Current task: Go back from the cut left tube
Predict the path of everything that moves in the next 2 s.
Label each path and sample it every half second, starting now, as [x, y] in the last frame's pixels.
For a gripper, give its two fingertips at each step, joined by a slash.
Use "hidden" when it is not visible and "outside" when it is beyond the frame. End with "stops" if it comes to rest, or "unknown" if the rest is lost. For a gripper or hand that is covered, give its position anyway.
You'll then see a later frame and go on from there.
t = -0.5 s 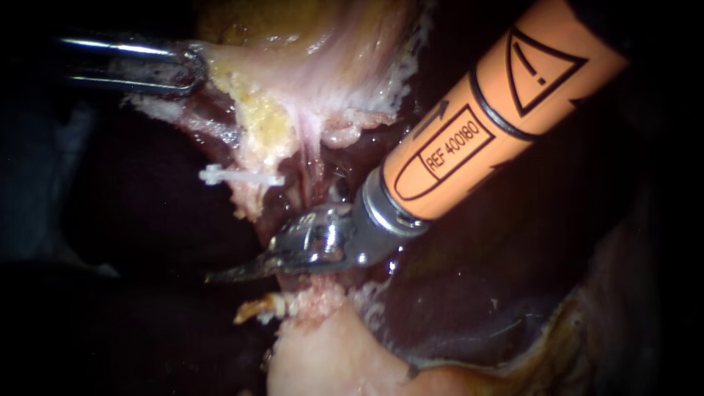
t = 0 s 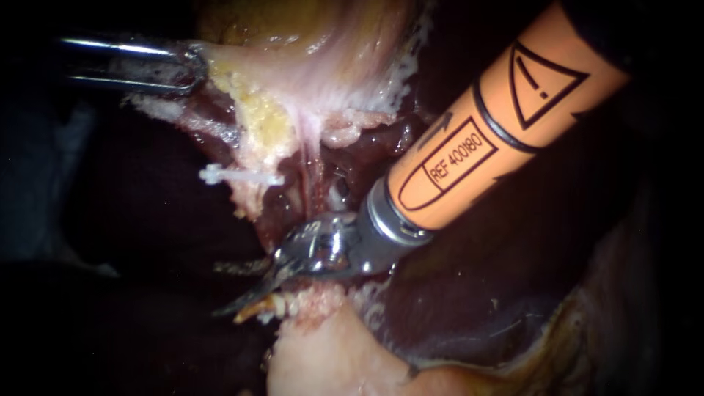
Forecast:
yellowish gallbladder: [301, 70] [301, 70] [306, 71] [314, 73] [321, 75]
left gripper (metal grasper): [205, 55]/[202, 84] [204, 55]/[202, 83] [212, 57]/[209, 85] [225, 61]/[223, 88] [239, 65]/[236, 91]
right gripper (curved scissors): [213, 267]/[212, 316] [265, 252]/[263, 316] [323, 234]/[322, 304] [385, 214]/[388, 283] [448, 195]/[454, 263]

